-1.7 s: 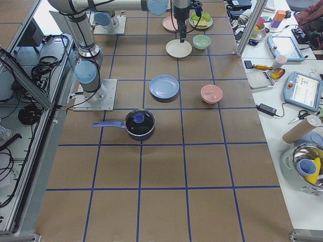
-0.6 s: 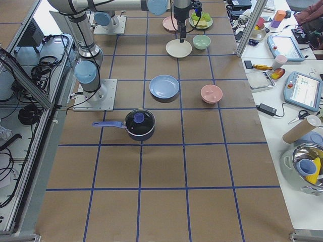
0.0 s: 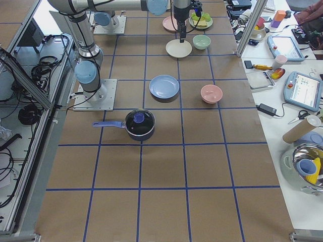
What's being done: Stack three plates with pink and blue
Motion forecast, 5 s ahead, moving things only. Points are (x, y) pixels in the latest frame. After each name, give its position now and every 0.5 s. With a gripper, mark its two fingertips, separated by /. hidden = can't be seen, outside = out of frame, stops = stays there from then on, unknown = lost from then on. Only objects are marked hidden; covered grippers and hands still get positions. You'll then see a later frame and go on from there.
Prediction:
pink plate: (174, 24) (174, 24) (174, 24) hidden hidden hidden hidden hidden (177, 23) (180, 23) (180, 30)
left gripper: (182, 42)/(182, 40) (182, 42)/(182, 40) (182, 43)/(182, 40) (180, 51)/(180, 49) (177, 60)/(177, 57) (175, 68)/(175, 65) (171, 80)/(172, 76) (168, 92)/(169, 88) (165, 103)/(166, 99) (165, 101)/(165, 99) (167, 98)/(167, 97)
right gripper: outside outside outside outside outside outside outside outside (176, 28)/(176, 26) (181, 30)/(181, 28) (182, 37)/(182, 35)

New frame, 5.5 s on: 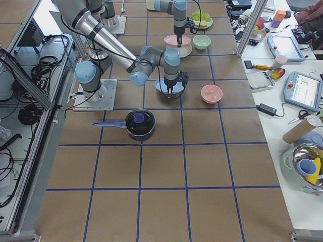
blue plate: (170, 86) (173, 82) (176, 78) (178, 70) (177, 59) (176, 48) (176, 46) stops
pink plate: (177, 41) (178, 44) (178, 47) stops
left gripper: (170, 95)/(170, 94) (174, 91)/(174, 90) (177, 88)/(177, 86) (178, 79)/(178, 78) (176, 67)/(176, 66) (174, 55)/(174, 54) (177, 54)/(177, 52) (181, 57)/(181, 54) (186, 59)/(186, 56) (191, 61)/(191, 58) (185, 51)/(185, 49)

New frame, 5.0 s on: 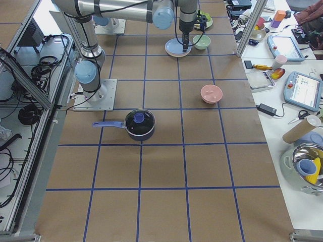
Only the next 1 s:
left gripper: (185, 52)/(185, 49) (183, 44)/(183, 41) (181, 36)/(181, 34)

